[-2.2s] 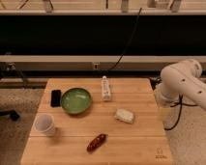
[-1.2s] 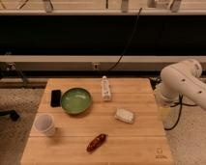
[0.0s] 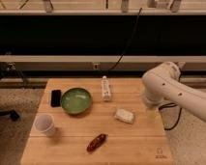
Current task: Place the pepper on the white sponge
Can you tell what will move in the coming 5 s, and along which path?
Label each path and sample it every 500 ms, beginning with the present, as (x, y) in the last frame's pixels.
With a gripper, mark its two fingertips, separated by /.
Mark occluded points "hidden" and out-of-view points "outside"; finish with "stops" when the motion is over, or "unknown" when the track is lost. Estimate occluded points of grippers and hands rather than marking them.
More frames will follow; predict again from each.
robot's right gripper: (149, 122)/(141, 99) (140, 124)/(129, 102) (136, 126)/(122, 105) (129, 128)/(113, 109) (122, 133)/(104, 115) (116, 138)/(97, 122) (114, 143)/(95, 126) (112, 145)/(94, 129) (110, 146)/(92, 131) (110, 147)/(92, 132) (109, 150)/(91, 134)

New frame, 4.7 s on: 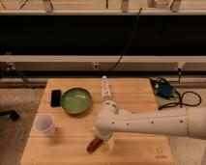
robot's right gripper: (109, 148)/(92, 133) (109, 150)/(91, 135) (108, 152)/(90, 136) (108, 153)/(90, 137) (107, 153)/(90, 138) (106, 153)/(90, 139) stops

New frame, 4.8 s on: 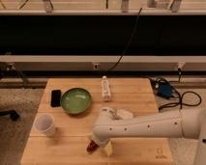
dark red pepper: (97, 143) (97, 143) (97, 143) (97, 143) (97, 143) (97, 143) (97, 143) (95, 140) (95, 138) (97, 136) (98, 133)
robot's right gripper: (106, 154)/(89, 139) (105, 153)/(89, 139) (104, 153)/(90, 140) (102, 151)/(91, 141) (101, 149)/(92, 142) (97, 146)/(95, 144) (96, 144)/(94, 142) (95, 142)/(93, 140) (95, 140)/(93, 138) (95, 137)/(94, 136) (98, 134)/(97, 133)

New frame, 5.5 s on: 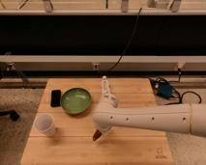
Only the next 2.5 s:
dark red pepper: (101, 131) (104, 130) (106, 131) (110, 132) (114, 134) (118, 135)
robot's right gripper: (101, 132)/(100, 131) (103, 132)/(102, 131) (106, 132)/(105, 131) (109, 133)/(107, 132) (113, 134)/(112, 133) (117, 136)/(116, 135)

